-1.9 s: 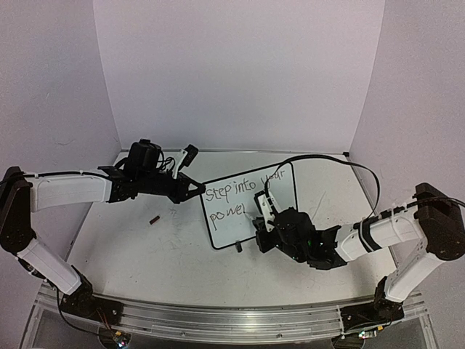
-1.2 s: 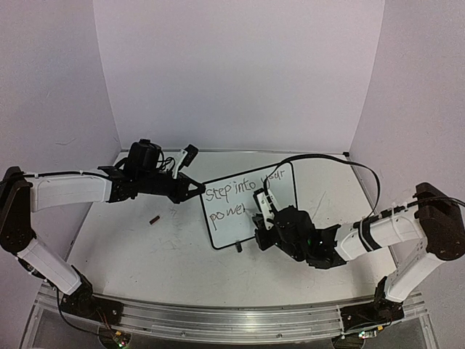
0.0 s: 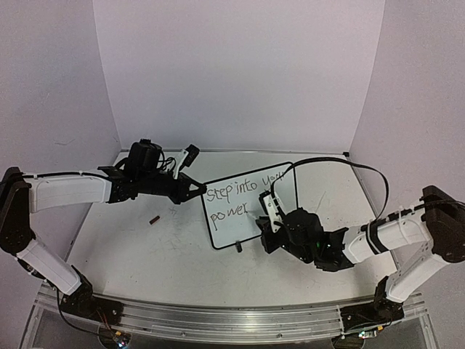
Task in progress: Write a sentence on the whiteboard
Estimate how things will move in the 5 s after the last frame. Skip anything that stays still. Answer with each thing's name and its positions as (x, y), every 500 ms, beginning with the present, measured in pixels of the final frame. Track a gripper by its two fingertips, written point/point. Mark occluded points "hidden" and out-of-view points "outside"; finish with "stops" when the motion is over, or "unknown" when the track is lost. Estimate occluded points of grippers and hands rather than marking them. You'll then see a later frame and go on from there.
white marker pen: (258, 220) (259, 217) (261, 219) (269, 206) (284, 200) (285, 193) (282, 190) (280, 192) (279, 191) (279, 188) (281, 184)
robot's left gripper: (204, 190)/(204, 190) (204, 190)/(204, 190) (204, 190)/(204, 190) (203, 189)/(204, 190) (182, 176)/(198, 184) (131, 196)/(154, 191) (146, 217)/(160, 219) (148, 220)/(157, 222) (151, 222)/(156, 223) stops
robot's right gripper: (258, 220)/(260, 219) (257, 217)/(259, 216) (261, 220)/(263, 219) (266, 210)/(268, 209) (286, 203)/(288, 202) (286, 186)/(288, 185) (280, 193)/(282, 191) (278, 193)/(280, 191) (278, 192)/(280, 191) (278, 189)/(280, 188) (281, 185)/(283, 184)

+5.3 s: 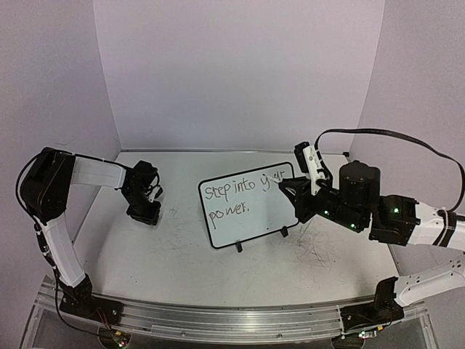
white marker pen: (281, 183) (281, 182) (278, 183) (274, 185) (251, 199) (246, 216) (236, 210) stops
red marker cap: (155, 220) (155, 220) hidden hidden (171, 185) (199, 213) (205, 218) (208, 220) stops
robot's left gripper: (152, 223)/(155, 224) (153, 223)/(158, 224) (154, 222)/(156, 223) (149, 202)/(151, 203) (163, 191)/(165, 193) (194, 218)/(196, 221) (197, 222)/(198, 225) (200, 224)/(201, 226) stops
robot's right gripper: (281, 184)/(283, 183) (280, 183)/(282, 182) (281, 182)/(283, 181) (273, 185)/(275, 184) (252, 199)/(253, 198) (248, 216)/(248, 214) (236, 208)/(236, 207) (234, 210)/(234, 209) (233, 210)/(234, 209) (233, 211)/(234, 210) (238, 209)/(239, 208)

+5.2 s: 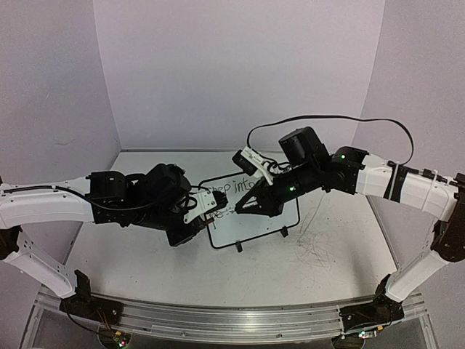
white marker pen: (235, 209) (234, 210) (233, 210) (233, 212) (234, 214) (235, 216) (235, 215) (235, 214) (234, 215) (231, 216) (227, 220)
robot's right gripper: (237, 210)/(238, 208) (235, 210)/(235, 209) (234, 211)/(234, 209) (234, 213)/(235, 212) (235, 214)/(236, 213) (237, 216)/(238, 215) (237, 216)/(237, 214) (236, 215)/(237, 214) (235, 217)/(236, 215) (230, 218)/(230, 217) (226, 221)/(226, 220)

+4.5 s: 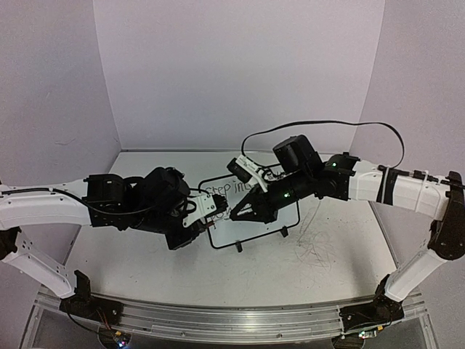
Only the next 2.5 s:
white marker pen: (231, 216) (227, 220) (227, 225) (233, 234) (207, 254) (199, 261)
red marker cap: (209, 224) (211, 225) hidden (217, 238) (191, 254) (189, 254)
robot's left gripper: (201, 228)/(202, 230) (204, 228)/(205, 231) (202, 237)/(202, 240) (203, 220)/(210, 239) (160, 166)/(188, 187) (153, 153)/(187, 167)
robot's right gripper: (231, 217)/(232, 216) (225, 221)/(226, 220) (220, 233)/(220, 232) (232, 235)/(232, 234) (204, 254)/(205, 253) (193, 264)/(207, 251)

